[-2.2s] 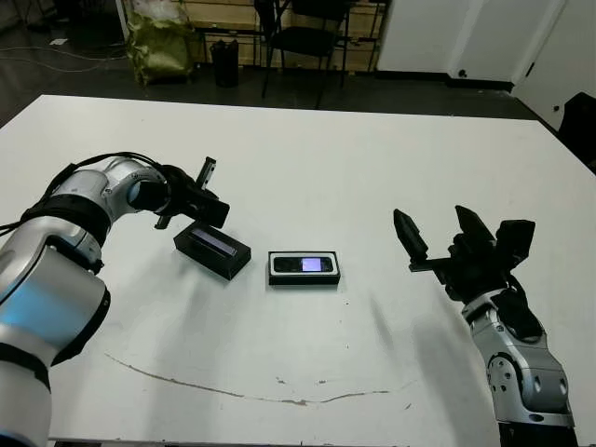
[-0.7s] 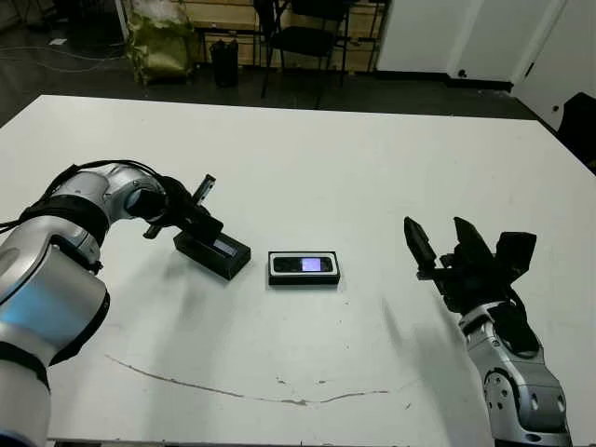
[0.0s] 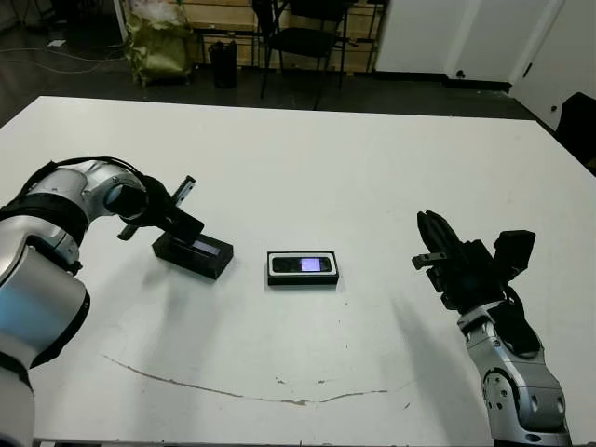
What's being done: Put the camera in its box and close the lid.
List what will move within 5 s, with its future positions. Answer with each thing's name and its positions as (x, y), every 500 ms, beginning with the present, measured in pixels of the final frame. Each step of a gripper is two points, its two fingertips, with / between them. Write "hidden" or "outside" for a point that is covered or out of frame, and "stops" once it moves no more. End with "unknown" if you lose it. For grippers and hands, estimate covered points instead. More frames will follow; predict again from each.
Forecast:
black box lid: (193, 252) (191, 266) (191, 280) (197, 288) stops
left gripper: (176, 233)/(172, 237) (166, 250)/(161, 253) (165, 264)/(161, 266) (191, 248)/(188, 251) (171, 173)/(169, 176) (153, 163)/(164, 175) (149, 221)/(174, 264) (153, 248)/(181, 311) (157, 261)/(187, 317) (162, 270)/(193, 319) (169, 259)/(199, 306)
right gripper: (419, 212)/(427, 210) (419, 210)/(427, 208) (418, 208)/(426, 207) (416, 210)/(425, 209) (416, 210)/(425, 209) (419, 208)/(427, 207) (425, 205)/(433, 204) (429, 204)/(437, 203) (433, 205)/(441, 204) stops

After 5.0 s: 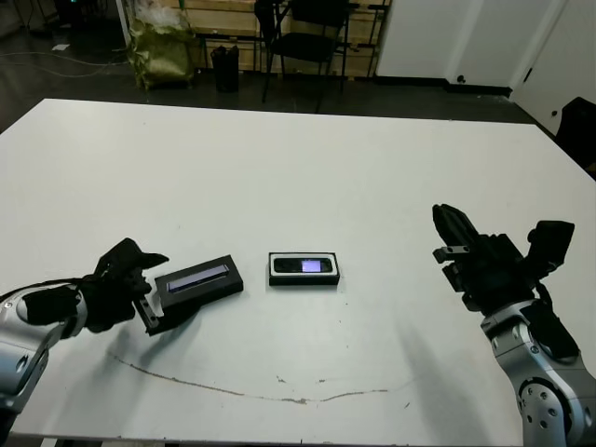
black box lid: (199, 286) (200, 281) (201, 277) (197, 222) (213, 177) (252, 183) (270, 210) (275, 237) (281, 250) (288, 252) (296, 254)
left gripper: (169, 259)/(199, 306) (176, 260)/(201, 302) (183, 261)/(203, 298) (180, 214)/(201, 246) (193, 171)/(217, 202) (233, 173)/(251, 209) (255, 196)/(268, 234) (262, 221)/(272, 259) (268, 232)/(275, 271) (275, 233)/(282, 272) (282, 234)/(288, 273)
right gripper: (435, 205)/(443, 204) (436, 206)/(444, 205) (437, 207)/(445, 206) (430, 210)/(438, 209) (424, 221)/(431, 220) (423, 236)/(431, 235) (422, 241)/(430, 240) (424, 241)/(432, 240) (428, 239)/(437, 238) stops

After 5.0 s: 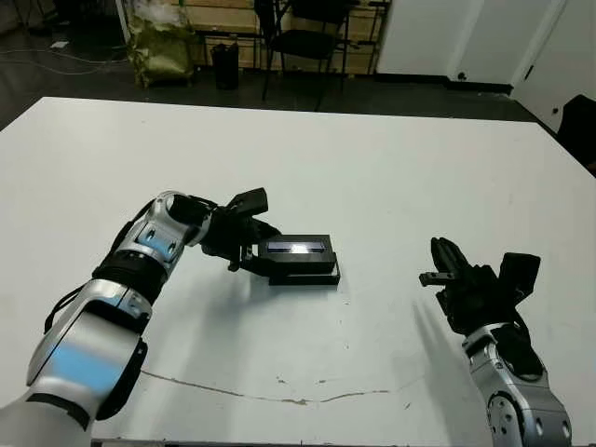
left gripper: (282, 234)/(288, 273) (287, 232)/(292, 272) (289, 232)/(293, 272) (291, 233)/(296, 274) (292, 235)/(298, 276) (292, 235)/(298, 276) (292, 236)/(297, 277) (290, 239)/(295, 279) (287, 242)/(292, 281) (284, 245)/(290, 284) (282, 247)/(290, 287)

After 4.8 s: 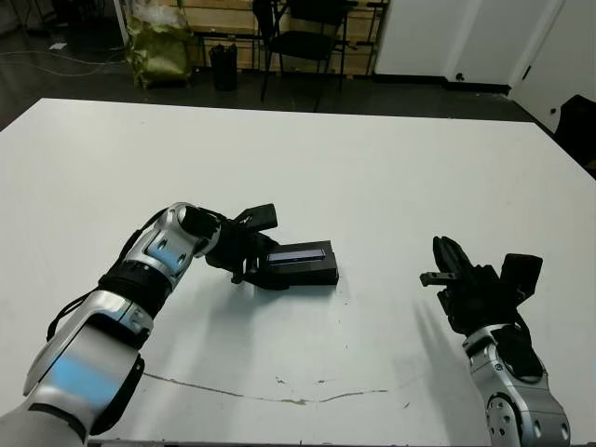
left gripper: (282, 247)/(290, 287) (284, 246)/(292, 286) (290, 246)/(296, 286) (296, 246)/(302, 286) (304, 242)/(308, 288) (303, 233)/(308, 280) (296, 221)/(306, 254) (288, 210)/(304, 227) (301, 217)/(310, 225) (310, 236)/(315, 240) (276, 214)/(280, 217)

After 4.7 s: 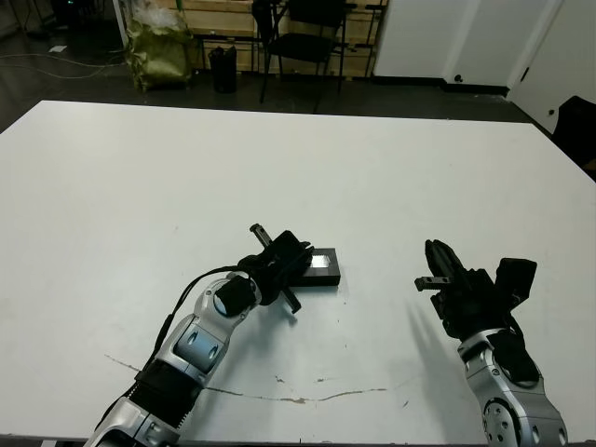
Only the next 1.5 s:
left gripper: (310, 243)/(314, 247) (253, 194)/(257, 197) (195, 158)/(199, 161) (143, 173)/(148, 173)
right gripper: (427, 240)/(436, 239) (428, 232)/(437, 232) (429, 223)/(437, 223) (426, 212)/(435, 211)

